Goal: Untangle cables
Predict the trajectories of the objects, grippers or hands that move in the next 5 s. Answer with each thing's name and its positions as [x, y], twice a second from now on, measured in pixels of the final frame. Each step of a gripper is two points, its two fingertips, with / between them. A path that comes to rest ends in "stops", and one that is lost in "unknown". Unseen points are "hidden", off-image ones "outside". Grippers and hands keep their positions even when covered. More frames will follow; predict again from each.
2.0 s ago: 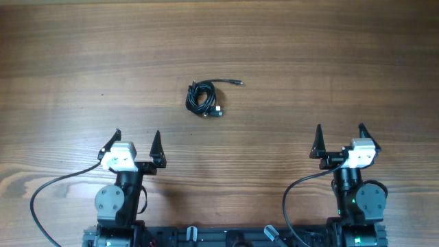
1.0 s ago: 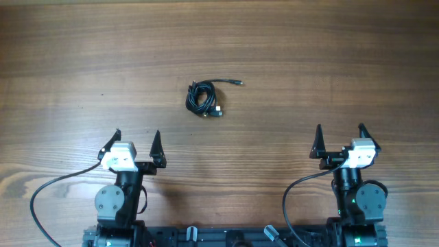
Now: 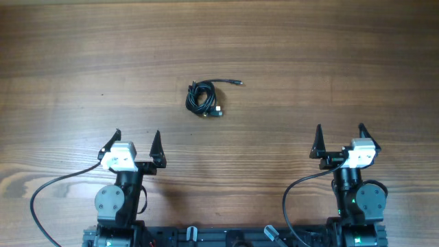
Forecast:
robot's left gripper: [121, 131]/[157, 132] [121, 131]/[157, 132] [121, 131]/[157, 132] [121, 131]/[157, 132] [121, 131]/[157, 132] [120, 130]/[157, 131] [118, 127]/[155, 129] [108, 123]/[147, 125] [103, 90]/[147, 92] [158, 79]/[177, 79] [184, 100]/[184, 100]

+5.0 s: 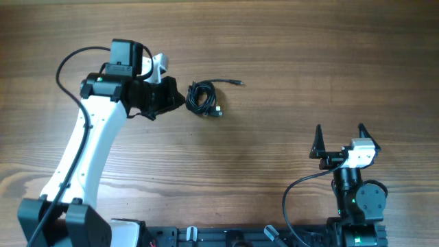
coiled black cable bundle: [205, 98] [205, 98] [205, 98] [205, 98] [205, 98] [205, 98] [205, 98] [209, 94] [210, 96] [216, 102] [221, 105]
robot's left gripper: [184, 100]/[184, 100] [181, 102]/[187, 99] [179, 103]/[189, 99] [183, 88]/[183, 88] [168, 101]/[168, 100] [171, 111]/[181, 102] [185, 118]/[193, 110] [196, 110]/[204, 101] [198, 102]/[198, 102] [226, 110]/[227, 109] [205, 91]/[207, 89]
robot's right gripper: [318, 126]/[358, 124] [318, 126]/[358, 124] [318, 126]/[358, 124] [318, 126]/[358, 124] [318, 126]/[358, 124] [318, 126]/[357, 124] [301, 133]/[333, 123] [305, 117]/[338, 103] [282, 95]/[303, 96] [271, 103]/[284, 112] [273, 110]/[284, 116]

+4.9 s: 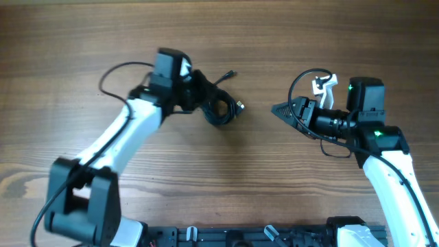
coiled black cable bundle: [221, 105] [221, 105] [220, 105] [217, 105] [221, 104] [224, 102] [225, 101] [226, 101] [228, 100] [239, 98] [223, 99]
robot's left gripper: [214, 90]/[216, 88] [176, 107]/[182, 103] [178, 114]/[187, 106] [172, 113]/[181, 101] [173, 111]/[181, 97] [173, 115]/[182, 100] [179, 118]/[190, 101] [184, 121]/[195, 101] [185, 120]/[197, 101] [181, 116]/[192, 99] [190, 111]/[197, 91]
robot's right gripper: [273, 109]/[284, 116] [255, 114]/[269, 118] [227, 109]/[243, 113] [224, 115]/[232, 118] [229, 109]/[239, 113] [234, 109]/[238, 111] [232, 108]/[240, 111] [232, 107]/[240, 111] [237, 108]/[239, 109] [249, 103]/[251, 104] [239, 104]/[240, 105]

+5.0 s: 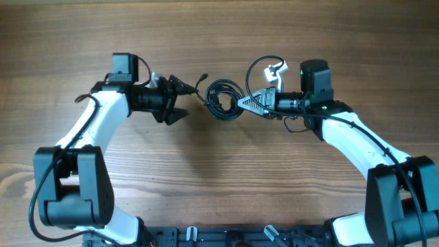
coiled black cable bundle: [223, 99] [222, 102] [221, 104] [221, 106] [221, 105] [221, 105] [216, 117] [207, 122] [207, 120] [209, 117] [205, 109]
robot's left gripper: [190, 111]/[197, 91] [190, 98]/[193, 83] [190, 98]/[192, 84] [198, 101]/[201, 90] [200, 97]/[200, 96] [207, 101]/[207, 100] [204, 105]/[204, 105] [202, 105]/[202, 105] [203, 101]/[203, 101] [206, 98]/[206, 98] [197, 85]/[197, 85]
robot's right gripper: [239, 104]/[240, 105] [238, 106]/[238, 107] [238, 107]/[238, 107] [238, 107]/[238, 107] [238, 106]/[238, 106] [235, 104]/[236, 105] [236, 107]/[243, 111] [233, 114]/[251, 127] [215, 133]/[226, 134] [212, 127]/[221, 128] [224, 110]/[236, 123]

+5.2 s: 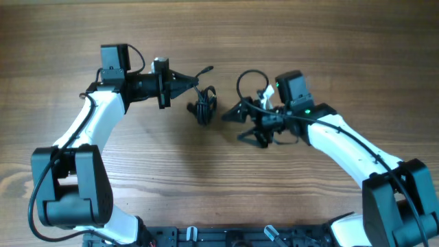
coiled black cable bundle: [203, 105] [203, 102] [209, 105] [213, 106] [221, 106] [234, 109] [242, 112] [245, 116] [245, 126] stops
robot's left gripper: [198, 82]/[198, 82] [198, 79]/[198, 79] [205, 83]/[205, 83] [205, 82]/[205, 82] [206, 84]/[206, 84] [228, 102]/[228, 101] [228, 105]/[230, 102] [209, 115]/[215, 110] [202, 117]/[208, 111] [207, 117]/[217, 108] [215, 119]/[225, 110]
robot's right gripper: [223, 118]/[237, 136] [215, 110]/[228, 130] [208, 110]/[217, 125] [212, 117]/[213, 118] [223, 115]/[224, 116] [233, 118]/[234, 119] [248, 119]/[250, 121] [257, 126]/[259, 127] [257, 136]/[259, 137] stops

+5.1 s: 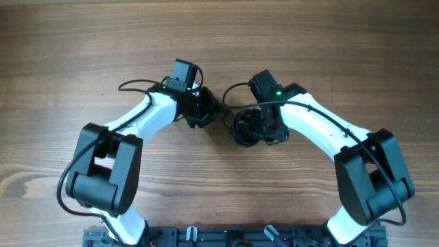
robot's left gripper: [216, 118]/[225, 109] [226, 122]/[232, 117] [234, 122]/[234, 122] [228, 127]/[231, 125] [209, 132]/[211, 131] [214, 131]/[217, 128] [224, 124]/[228, 121] [223, 133]/[226, 130] [225, 134]/[229, 130] [227, 133]/[231, 129] [233, 129]/[233, 129]

